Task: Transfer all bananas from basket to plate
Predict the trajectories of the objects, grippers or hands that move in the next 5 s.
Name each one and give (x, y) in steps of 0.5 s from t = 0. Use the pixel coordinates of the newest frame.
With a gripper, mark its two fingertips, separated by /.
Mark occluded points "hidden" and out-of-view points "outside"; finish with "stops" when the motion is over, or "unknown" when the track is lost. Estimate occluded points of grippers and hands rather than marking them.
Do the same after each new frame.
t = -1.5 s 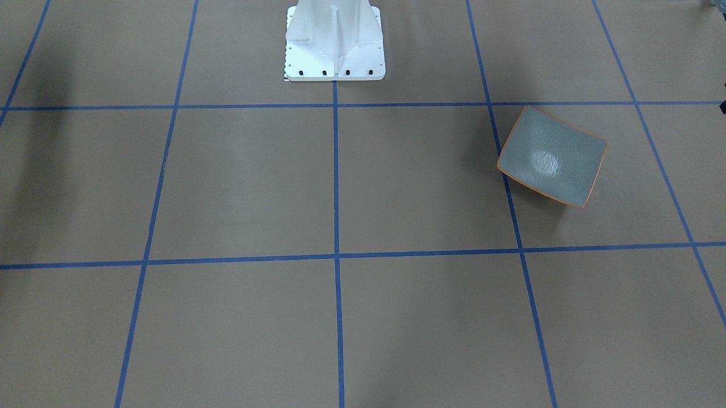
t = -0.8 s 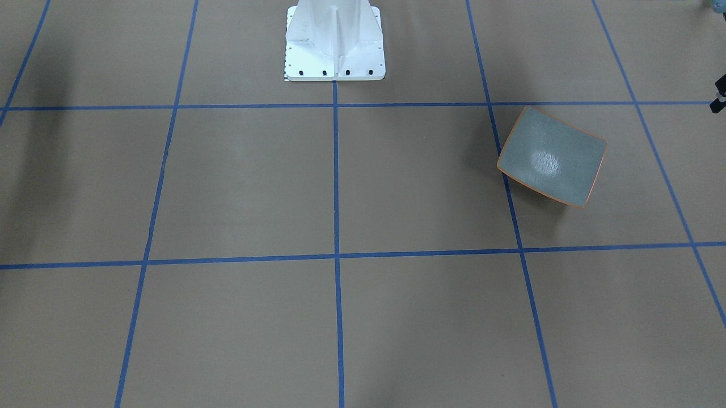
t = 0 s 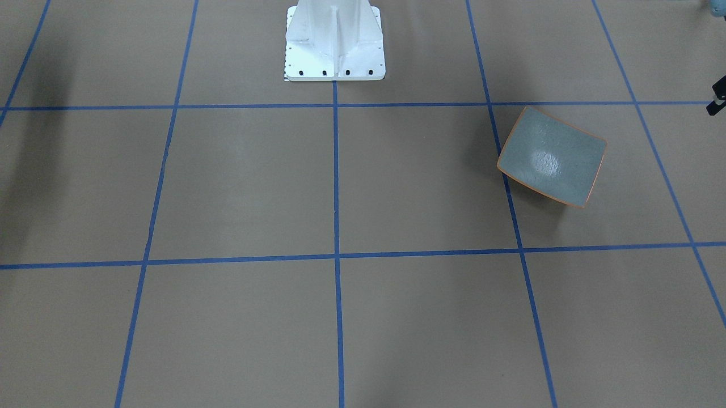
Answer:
robot's left gripper: outside/(710, 113) outside/(711, 114) outside/(711, 114) outside/(711, 114) outside/(711, 114) outside/(711, 114) outside/(711, 114) outside/(711, 114) outside/(711, 114) outside/(692, 115) (716, 128)/(676, 120)

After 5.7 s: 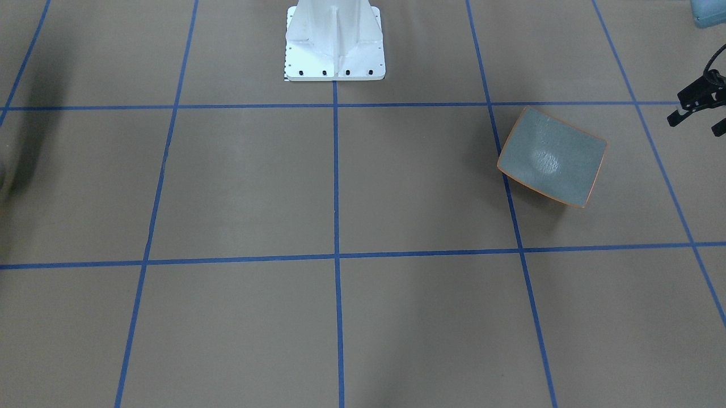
yellow banana: hidden hidden hidden hidden (227, 190) (307, 165) (336, 153) (348, 146) (351, 145) (352, 145) (384, 146)
robot's left gripper: (711, 134)/(670, 124) (688, 145)/(647, 135) (631, 163)/(590, 156) (555, 171)/(514, 166) (485, 169)/(443, 169) (449, 180)/(410, 187) (403, 168)/(366, 179) (377, 156)/(341, 169) (369, 150)/(334, 162) (358, 153)/(336, 160) (355, 154)/(339, 159)
robot's right gripper: outside outside (15, 162)/(0, 168) (106, 174)/(94, 178) (248, 164)/(238, 168) (323, 133)/(312, 141) (347, 117)/(336, 125) (351, 114)/(341, 123) (353, 113)/(342, 122) stops

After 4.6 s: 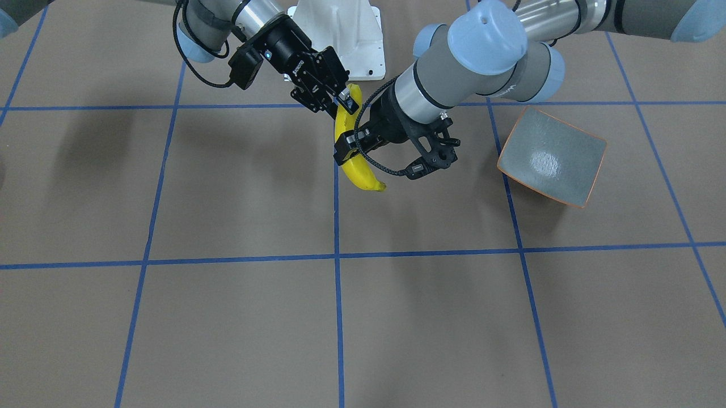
yellow banana: (352, 145) (387, 146) (423, 148) (476, 151) (544, 155) (563, 154) (547, 151) stops
robot's left gripper: (357, 153)/(336, 160) (356, 154)/(339, 159) (400, 158)/(384, 161) (482, 156)/(467, 158) (558, 159)/(543, 161) (576, 159)/(559, 162) (579, 160)/(561, 163) (578, 157)/(549, 161) (563, 150)/(529, 151) (555, 149)/(519, 150) (552, 151)/(516, 153)
robot's right gripper: (354, 112)/(344, 121) (354, 106)/(337, 122) (318, 105)/(301, 128) (283, 121)/(267, 142) (272, 131)/(253, 150) (271, 136)/(253, 154) (269, 139)/(251, 156) (251, 149)/(232, 167) (155, 170)/(129, 186) outside outside

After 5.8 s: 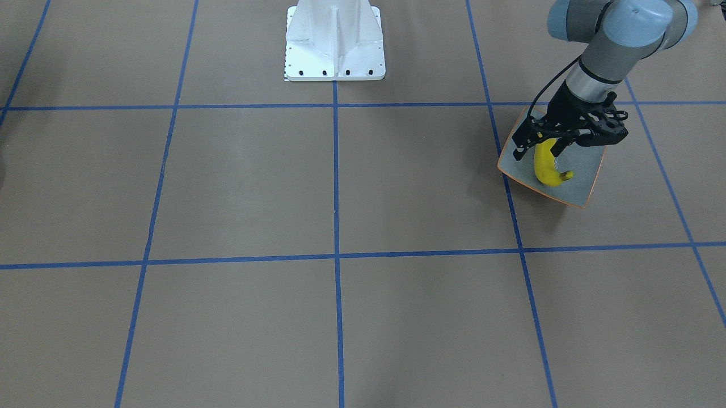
yellow banana: hidden hidden hidden hidden hidden hidden hidden (227, 191) (275, 174) (306, 161) (316, 154)
robot's left gripper: (551, 155)/(516, 158) (551, 155)/(516, 158) (550, 155)/(515, 158) (540, 155)/(506, 157) (520, 158)/(485, 159) (465, 165)/(430, 164) (428, 159)/(390, 155) (382, 145)/(343, 137) (357, 146)/(317, 141) (344, 146)/(305, 145) (339, 152)/(300, 152)
robot's right gripper: outside outside outside outside outside outside (131, 190)/(116, 197) (247, 173)/(233, 181) (299, 150)/(285, 159) (317, 138)/(303, 149) (325, 130)/(311, 142)

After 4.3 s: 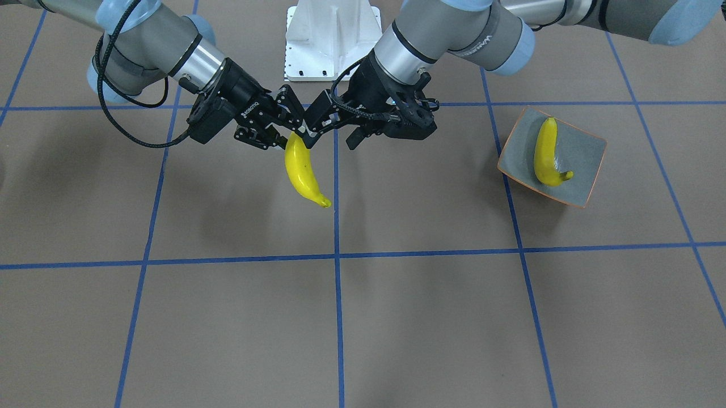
yellow banana: (302, 164) (312, 157) (321, 151) (327, 149) (332, 148) (394, 148) (496, 154) (549, 157) (578, 158) (589, 159) (580, 159)
robot's left gripper: (348, 146)/(308, 144) (341, 148)/(302, 148) (336, 154)/(298, 154) (324, 155)/(301, 155) (325, 156)/(308, 156) (386, 160)/(370, 159) (489, 163)/(470, 162) (575, 158)/(555, 160) (603, 157)/(583, 160) (599, 165)/(579, 168) (592, 164)/(570, 167)
robot's right gripper: (311, 141)/(297, 151) (322, 134)/(308, 145) (328, 127)/(313, 140) (331, 125)/(317, 137) (327, 112)/(299, 138) (284, 112)/(253, 139) (236, 140)/(203, 160) (227, 148)/(194, 166) stops

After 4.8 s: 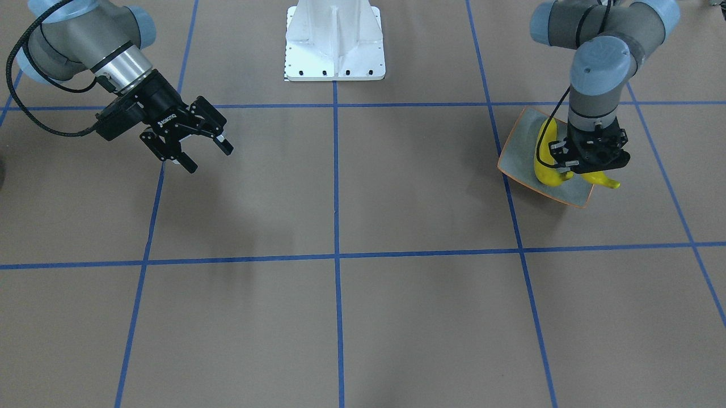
yellow banana: (583, 160) (575, 158) (567, 156) (560, 154) stops
robot's left gripper: (593, 165)/(573, 168) (598, 161)/(558, 167) (577, 155)/(532, 157) (550, 139)/(504, 136) stops
robot's right gripper: (229, 153)/(196, 170) (229, 153)/(196, 170) (208, 154)/(176, 171) (105, 167)/(70, 180) outside outside outside outside outside outside outside

